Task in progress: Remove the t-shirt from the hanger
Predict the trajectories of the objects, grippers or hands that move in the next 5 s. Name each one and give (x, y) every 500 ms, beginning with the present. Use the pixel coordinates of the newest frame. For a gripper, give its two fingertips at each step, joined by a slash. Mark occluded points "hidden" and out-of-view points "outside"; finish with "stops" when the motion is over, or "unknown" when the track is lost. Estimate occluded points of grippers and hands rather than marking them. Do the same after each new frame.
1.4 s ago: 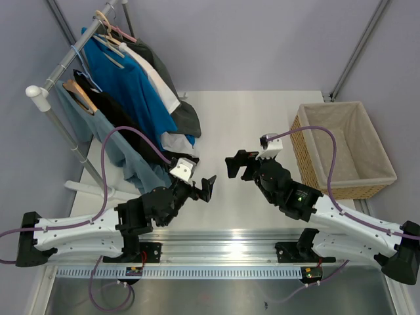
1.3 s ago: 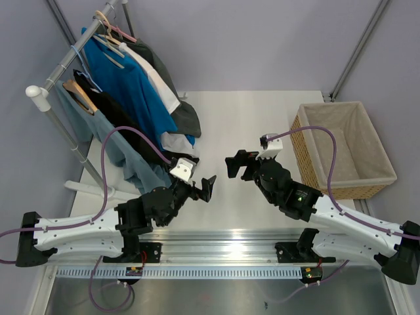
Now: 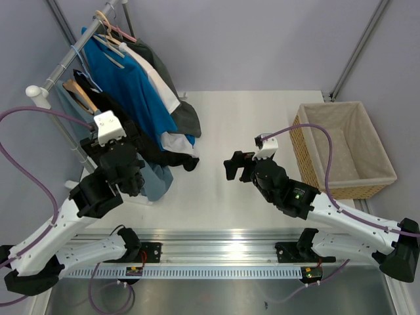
grey-blue t-shirt: (117, 148) (117, 149) (118, 149) (119, 151) (122, 155) (125, 160) (127, 166) (133, 167) (138, 168) (141, 167) (146, 161)
large wooden hanger: (81, 98) (81, 98) (81, 98) (82, 97) (83, 97) (84, 97) (86, 104) (97, 106) (107, 110) (118, 118) (134, 126)
black shirt: (133, 131) (133, 131) (133, 131) (133, 131) (133, 131) (133, 131) (134, 130) (140, 124) (144, 120) (146, 117) (149, 114)
robot's left gripper: (98, 139)/(124, 128) (95, 135)/(118, 123) (97, 132)/(114, 123) (99, 124)/(101, 123) (95, 115)/(97, 114) (99, 129)/(101, 128) (99, 136)/(102, 135) (106, 139)/(108, 138) (116, 143)/(119, 143) (129, 149)/(131, 148) (147, 163)/(149, 163)

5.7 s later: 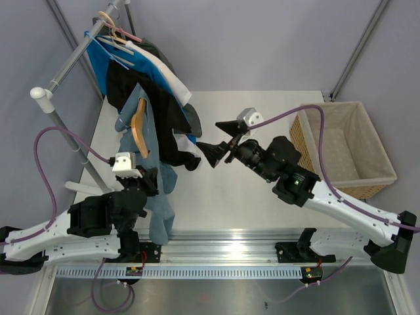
grey-blue t-shirt: (148, 161) (148, 162) (149, 163) (149, 163) (151, 165) (169, 179) (222, 203) (239, 223) (249, 231) (255, 232) (259, 217)
large wooden hanger: (140, 130) (139, 131) (138, 131) (139, 133) (144, 138) (176, 161) (240, 185) (253, 212) (264, 223) (274, 224) (267, 192)
black shirt: (151, 113) (151, 113) (151, 113) (151, 113) (150, 112) (139, 106) (137, 114) (137, 116) (135, 115) stops
robot's left gripper: (154, 169)/(156, 169) (153, 170)/(155, 170) (153, 170)/(154, 170) (157, 173)/(159, 173) (158, 177)/(167, 178) (129, 179)/(136, 189) (162, 164)/(182, 181) (197, 165)/(214, 191) (206, 163)/(219, 181) (205, 157)/(205, 157) (188, 131)/(188, 131)
robot's right gripper: (196, 142)/(215, 123) (154, 150)/(165, 132) (138, 150)/(147, 135) (133, 149)/(141, 136) (133, 152)/(138, 144) (178, 185)/(180, 176) (244, 213)/(242, 200) (267, 240)/(260, 227) (284, 252)/(272, 239) (301, 258)/(287, 243) (287, 224)/(280, 208)

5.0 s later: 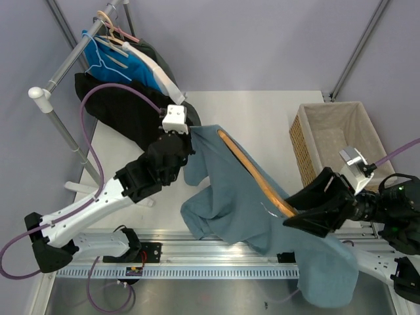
grey-blue t-shirt: (259, 215) (233, 184) (232, 180) (237, 174) (245, 180) (251, 200) (245, 206) (246, 210) (248, 212) (245, 211) (239, 209)
large wooden hanger: (266, 189) (235, 144) (238, 127) (243, 120) (252, 123) (239, 152) (227, 172) (228, 177) (228, 180) (225, 179) (215, 176)
robot's left gripper: (188, 129)/(188, 129) (183, 106)/(183, 106) (193, 103)/(193, 103) (191, 115)/(191, 115) (191, 123)/(204, 123) (183, 114)/(200, 134) (215, 128)/(222, 149) (214, 130)/(220, 154) (205, 141)/(206, 172) (206, 152)/(205, 182) (215, 158)/(213, 182)
robot's right gripper: (282, 217)/(277, 202) (224, 156)/(230, 146) (234, 130)/(241, 124) (254, 116)/(257, 114) (264, 116)/(268, 114) (247, 144)/(249, 141) (225, 161)/(227, 158) (226, 166)/(227, 162) (236, 172)/(237, 169) (226, 169)/(228, 166) (216, 163)/(218, 160)

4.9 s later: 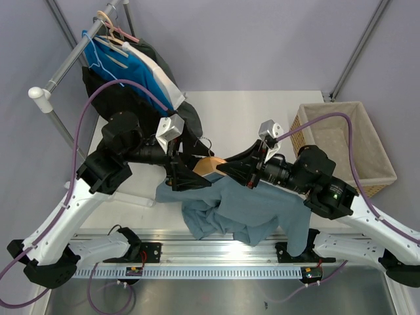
grey-blue t-shirt: (239, 209) (238, 208) (228, 203) (220, 195) (215, 192) (211, 190) (205, 183) (198, 180) (201, 182) (205, 182) (219, 179)
large wooden hanger: (215, 175) (212, 176) (208, 176) (203, 170) (198, 167) (191, 164) (179, 152) (168, 148) (168, 140) (169, 131) (190, 107)
robot's left gripper: (214, 156)/(212, 183) (220, 166)/(220, 172) (219, 172)/(219, 174) (199, 158)/(200, 160) (194, 157)/(195, 159) (189, 160)/(190, 161) (169, 148)/(171, 150) (159, 146)/(161, 148) (153, 148)/(155, 150) (150, 144)/(151, 146) (180, 112)/(182, 113)
robot's right gripper: (217, 165)/(218, 162) (217, 162)/(218, 158) (220, 177)/(229, 152) (252, 168)/(270, 151) (252, 161)/(274, 153) (267, 151)/(267, 151) (281, 122)/(281, 122) (260, 121)/(260, 121) (257, 118)/(257, 118) (259, 121)/(259, 121) (253, 112)/(253, 112)

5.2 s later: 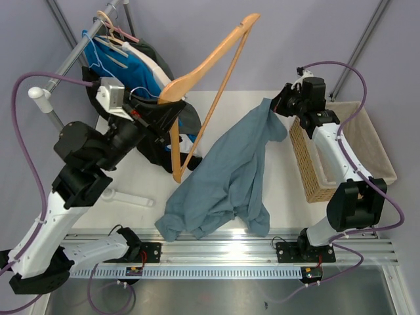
grey-blue t-shirt: (227, 177) (241, 159) (237, 175) stops
large wooden hanger: (201, 94) (192, 103) (195, 163) (189, 195) (185, 207) (185, 211) (193, 199) (185, 167) (165, 135) (140, 111) (123, 95)
robot's left gripper: (182, 99)/(184, 100) (169, 112)/(170, 114) (187, 160)/(188, 162) (180, 193)/(180, 194) (181, 198)/(181, 200) (180, 199)/(181, 201) (170, 179)/(178, 199) (143, 157)/(161, 177) (123, 165)/(137, 190) (114, 173)/(128, 198) (108, 178)/(122, 202)
robot's right gripper: (267, 104)/(267, 104) (276, 84)/(276, 84) (251, 119)/(264, 122) (256, 110)/(269, 105) (213, 180)/(213, 160) (211, 199)/(211, 192) (211, 197)/(211, 194) (213, 180)/(214, 178) (182, 134)/(183, 131) (161, 120)/(163, 118) (145, 103)/(146, 100)

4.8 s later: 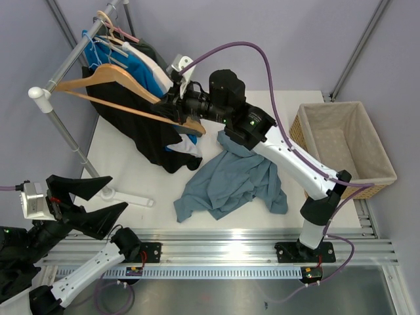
large wooden hanger: (127, 96) (114, 94) (104, 94) (93, 94) (86, 99) (85, 102) (90, 110) (94, 109) stops
robot's left gripper: (112, 177)/(126, 201) (107, 175)/(126, 194) (109, 175)/(128, 193) (104, 180)/(121, 200) (105, 185)/(120, 208) (103, 186)/(118, 209) (105, 186)/(120, 209) (120, 163)/(141, 178) (163, 146)/(185, 156) (188, 160)/(208, 168) (191, 167)/(210, 174)
robot's right gripper: (151, 107)/(153, 104) (135, 104)/(137, 102) (126, 105)/(128, 103) (117, 107)/(119, 104) (109, 112)/(111, 110) (108, 113)/(110, 111) (105, 127)/(111, 118) (134, 132)/(153, 111) (213, 129)/(239, 121) (240, 159)/(262, 160) (229, 169)/(248, 171)

